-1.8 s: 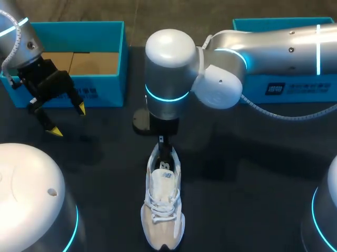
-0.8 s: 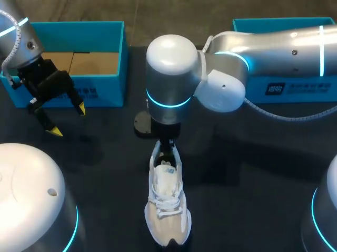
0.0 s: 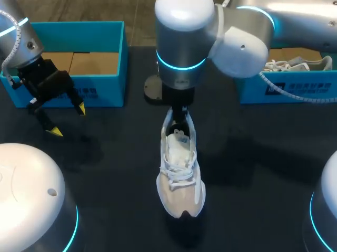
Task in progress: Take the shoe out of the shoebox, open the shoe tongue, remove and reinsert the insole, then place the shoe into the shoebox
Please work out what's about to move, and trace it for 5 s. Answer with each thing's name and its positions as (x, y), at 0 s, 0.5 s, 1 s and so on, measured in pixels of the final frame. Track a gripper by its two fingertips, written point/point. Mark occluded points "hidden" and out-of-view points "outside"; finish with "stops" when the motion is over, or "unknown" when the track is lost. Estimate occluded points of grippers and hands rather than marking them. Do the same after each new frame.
white and beige sneaker: (180, 164) (186, 151) (203, 124) (219, 96) (223, 88) (243, 55) (261, 31) (268, 24) (273, 20) (277, 16) (282, 12)
robot's left gripper: (81, 115)/(62, 134) (81, 115)/(62, 134) (68, 105)/(54, 124) (37, 88)/(36, 105) (28, 89)/(42, 101) (14, 81)/(38, 84) (7, 76)/(33, 74) (4, 73)/(32, 71) (4, 70)/(32, 69) stops
robot's right gripper: (178, 119)/(178, 115) (182, 112)/(182, 108) (199, 80)/(199, 76) (222, 55)/(223, 51) (225, 52)/(225, 49) (249, 22)/(249, 18) (261, 2)/outside (262, 1)/outside outside outside outside

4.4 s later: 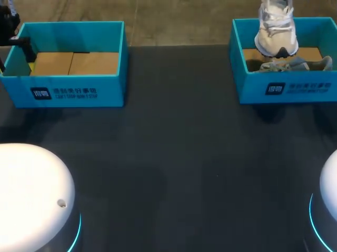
white and beige sneaker: (276, 17) (281, 13) (284, 8) (284, 5) (286, 8) (287, 5) (291, 13) (290, 17) (289, 22) (287, 27) (284, 32)
robot's right gripper: outside outside outside outside (324, 5)/(327, 3) (328, 5)/(332, 4) (331, 15)/(335, 14) (331, 20)/(335, 19) (325, 23)/(329, 22) (326, 28)/(329, 27) (322, 31)/(326, 31)

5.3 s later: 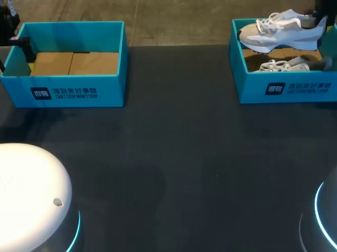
white and beige sneaker: (283, 32) (286, 31) (286, 33) (286, 36) (287, 40) (286, 43) (285, 46) (285, 49) stops
robot's right gripper: (321, 31)/(325, 30) (325, 30)/(329, 30) (325, 31)/(329, 31) (324, 34)/(328, 33) (325, 39)/(328, 38) (324, 43)/(328, 43) (321, 47)/(325, 46) (320, 51)/(324, 50) (320, 52)/(324, 51) (320, 53)/(324, 53) (317, 51)/(326, 50)

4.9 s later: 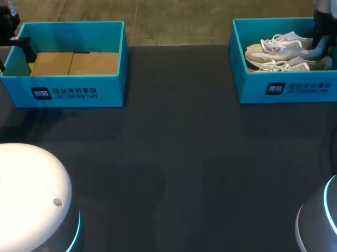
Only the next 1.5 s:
robot's right gripper: (318, 52)/(326, 51) (314, 50)/(329, 48) (311, 42)/(335, 39) (311, 32)/(336, 30)

